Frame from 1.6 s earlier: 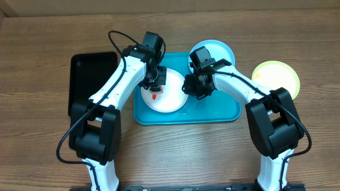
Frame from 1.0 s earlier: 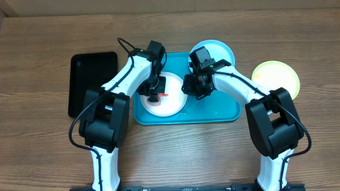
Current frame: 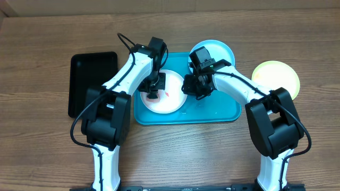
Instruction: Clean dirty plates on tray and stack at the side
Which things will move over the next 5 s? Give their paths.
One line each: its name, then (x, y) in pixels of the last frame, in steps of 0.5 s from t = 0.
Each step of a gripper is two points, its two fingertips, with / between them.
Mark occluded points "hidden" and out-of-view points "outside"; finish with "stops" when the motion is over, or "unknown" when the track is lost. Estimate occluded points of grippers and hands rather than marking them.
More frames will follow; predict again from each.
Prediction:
pink and green sponge: (152, 94) (154, 94) (155, 95) (156, 98) (151, 95) (155, 96) (158, 96) (160, 94) (157, 94) (158, 84) (132, 61)
robot's left gripper: (154, 92)/(154, 92) (164, 95)/(164, 95) (154, 94)/(154, 93) (159, 96)/(159, 96) (148, 94)/(148, 94) (163, 97)/(163, 97) (156, 97)/(156, 97) (159, 90)/(160, 90) (158, 99)/(158, 99) (156, 84)/(156, 84) (126, 56)/(126, 56)

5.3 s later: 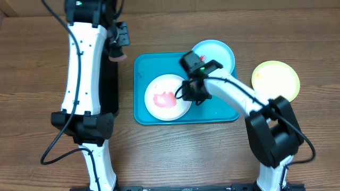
white plate: (168, 98) (166, 79) (170, 67) (191, 57) (223, 50) (283, 59) (278, 76) (274, 82) stops
light blue plate: (211, 62) (211, 62) (211, 62) (211, 62) (211, 62) (211, 62) (211, 62) (211, 61) (211, 61) (211, 61) (207, 67)
robot's right gripper: (192, 97)/(192, 97) (187, 78)/(187, 78) (188, 70)/(188, 70) (185, 82)/(186, 82) (257, 56)/(257, 56) (303, 78)/(303, 79) (297, 85)/(304, 92) (262, 65)/(274, 72) (228, 70)/(235, 74) (226, 74)/(231, 77) (224, 81)/(226, 82)

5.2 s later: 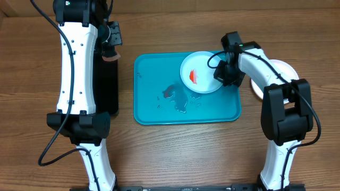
light blue plate: (203, 72) (177, 88) (176, 89) (180, 85) (179, 84) stops
pink and green sponge: (110, 51) (112, 51) (140, 62) (160, 79) (167, 89) (173, 94) (166, 90) (170, 92) (169, 91) (171, 94) (172, 88)
robot's left gripper: (110, 47)/(110, 47) (112, 48)/(113, 48) (142, 59)/(142, 59) (161, 75)/(161, 75) (167, 85)/(167, 85) (177, 92)/(177, 92) (158, 81)/(158, 81) (169, 88)/(169, 88) (169, 84)/(169, 84) (171, 93)/(171, 93) (169, 83)/(169, 83)
robot's right gripper: (223, 83)/(223, 83) (200, 95)/(200, 95) (198, 89)/(204, 90) (202, 87)/(202, 87) (201, 88)/(201, 88) stops

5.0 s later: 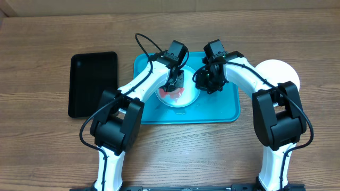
light blue plate: (177, 86) (177, 86) (177, 86) (177, 86) (184, 83) (188, 75) (189, 64) (189, 61) (182, 73) (222, 60) (258, 65)
pink and green sponge: (172, 88) (168, 94) (174, 86) (150, 72) (118, 62) (110, 62) stops
robot's left gripper: (169, 83)/(169, 83) (172, 92)/(172, 92) (172, 82)/(172, 82) (148, 67)/(148, 67) (115, 58)/(115, 58) (109, 58)/(109, 58) stops
robot's right gripper: (199, 89)/(200, 89) (199, 89)/(200, 89) (199, 89)/(200, 89) (200, 90)/(200, 90) (209, 82)/(209, 82) (210, 75)/(210, 75) (209, 66)/(209, 66) (209, 64)/(209, 64) (204, 75)/(204, 75) (242, 68)/(242, 68) (300, 79)/(300, 79)

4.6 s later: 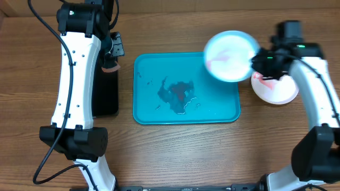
light blue plate: (232, 56) (265, 67) (281, 77) (275, 82) stops
pink and green sponge: (110, 63) (110, 63) (110, 64) (104, 70) (94, 83) (95, 91) (96, 99) stops
robot's left gripper: (109, 58)/(109, 58) (109, 58)/(109, 58) (109, 58)/(109, 58) (106, 60)/(106, 60) (84, 83)/(84, 83) (95, 99)/(95, 99) (76, 89)/(99, 84) (44, 69)/(79, 61) (41, 71)/(77, 61) stops
robot's right gripper: (258, 69)/(258, 69) (303, 83)/(303, 83) (298, 89)/(304, 95) (285, 78)/(295, 87) (244, 68)/(262, 75) (237, 68)/(256, 75) (237, 68)/(257, 75) (245, 56)/(273, 64) (262, 75)/(296, 82) (262, 80)/(296, 87) (264, 62)/(298, 64)

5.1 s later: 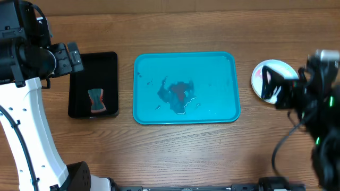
robot's left gripper: (41, 71)/(77, 61) (42, 71)/(78, 61) (42, 71)/(78, 61) (42, 71)/(77, 61) (42, 71)/(77, 61) (42, 71)/(77, 61) (29, 61)/(70, 49) (54, 97)/(90, 88) (79, 110)/(110, 106) (88, 113)/(116, 109) (90, 114)/(118, 110)
robot's right gripper: (263, 69)/(298, 70) (248, 102)/(278, 97) (239, 109)/(267, 103) (237, 111)/(263, 106) stops

